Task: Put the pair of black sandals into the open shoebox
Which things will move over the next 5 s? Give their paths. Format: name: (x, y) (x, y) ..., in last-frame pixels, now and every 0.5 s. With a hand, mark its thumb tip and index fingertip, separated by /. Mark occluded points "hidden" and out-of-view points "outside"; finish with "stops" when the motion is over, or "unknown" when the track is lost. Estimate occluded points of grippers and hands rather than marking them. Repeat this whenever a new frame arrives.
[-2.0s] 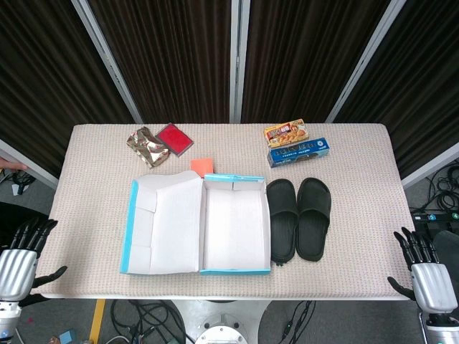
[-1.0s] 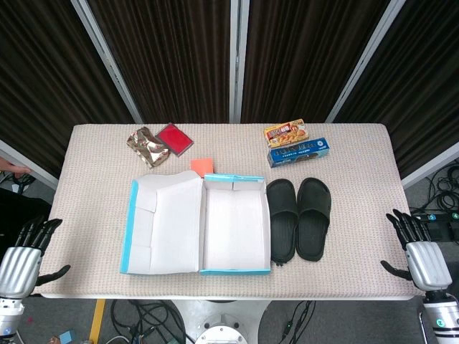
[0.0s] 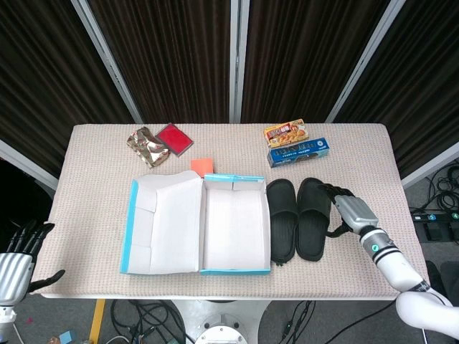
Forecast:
black sandal: (282, 221) (282, 221) (282, 221) (282, 221) (282, 222) (282, 226) (284, 226) (287, 217) (289, 209) (277, 199) (242, 211)
right robot hand: (321, 230)/(316, 186) (298, 219)/(290, 186) (293, 215)/(285, 186) (290, 214)/(283, 186) (287, 213)/(282, 187) (286, 214)/(284, 189) (288, 213)/(287, 187) (293, 206)/(290, 179) (297, 201)/(293, 170) (293, 196)/(285, 158) (259, 205)/(250, 175)

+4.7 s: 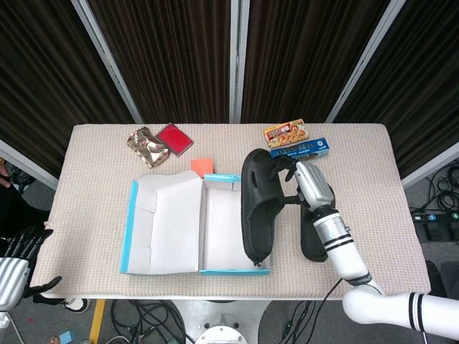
black sandal: (261, 205) (229, 215) (213, 217) (210, 219) (210, 222) (214, 224) (223, 225) stops
left robot hand: (61, 277)/(53, 230) (54, 274)/(46, 226) (48, 273)/(39, 226) (44, 274)/(33, 227) (40, 274)/(29, 228) (40, 275)/(28, 228) (41, 276)/(29, 229) (40, 276)/(28, 229) (41, 276)/(28, 229) (43, 277)/(32, 229) (46, 277)/(35, 230)
right robot hand: (278, 201)/(270, 166) (246, 208)/(237, 181) (229, 210)/(221, 186) (226, 212)/(217, 190) (225, 216)/(216, 193) (228, 218)/(219, 197) (235, 218)/(223, 197) (235, 217)/(219, 197) (233, 220)/(215, 194) (235, 216)/(222, 180) (258, 203)/(251, 159)

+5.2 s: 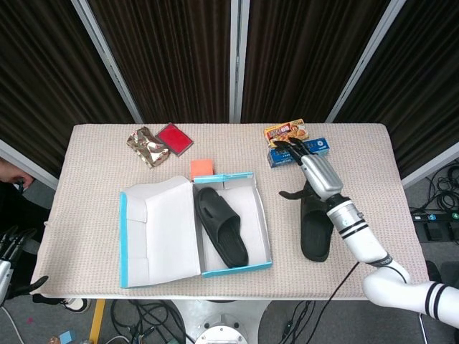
black sandal: (317, 219) (317, 219) (317, 219) (317, 219) (317, 219) (317, 219) (318, 221) (319, 219) (321, 207) (312, 190) (275, 198)
left robot hand: (47, 277)/(37, 230) (50, 277)/(40, 231) (50, 278)/(40, 231) (49, 279)/(39, 231) (48, 279)/(38, 232) (48, 279)/(38, 232) (48, 280)/(38, 233) (51, 281)/(42, 233) (56, 282)/(47, 234) (56, 281)/(47, 234) (51, 281)/(42, 233)
right robot hand: (280, 193)/(275, 148) (315, 214)/(304, 170) (323, 214)/(311, 175) (323, 213)/(312, 181) (323, 212)/(313, 183) (322, 212)/(313, 185) (321, 211)/(314, 185) (323, 210)/(315, 183) (329, 201)/(321, 169) (326, 191)/(317, 151) (290, 199)/(279, 160)

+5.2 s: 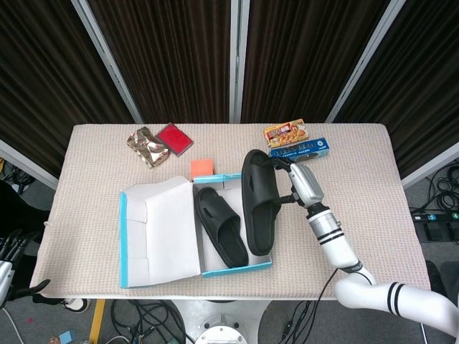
black sandal: (260, 201) (245, 212) (244, 217) (245, 222) (246, 223) (247, 225) (248, 228) stops
right robot hand: (275, 201)/(264, 163) (259, 209)/(247, 176) (258, 213)/(246, 182) (258, 216)/(247, 186) (258, 217)/(246, 188) (259, 219)/(246, 190) (261, 222)/(245, 187) (259, 224)/(241, 183) (249, 236)/(233, 199) (244, 243)/(231, 210) (244, 242)/(231, 208)

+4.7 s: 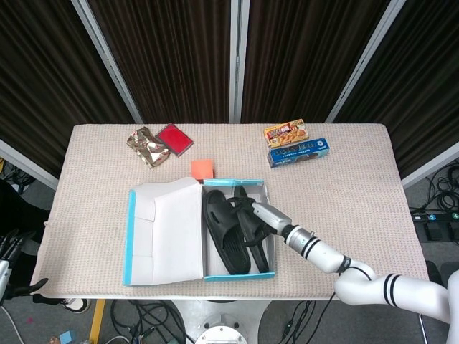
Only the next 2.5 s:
right robot hand: (243, 244)/(232, 211) (244, 242)/(230, 206) (245, 252)/(231, 214) (242, 249)/(232, 216) (244, 246)/(230, 211) (281, 234)/(269, 186)

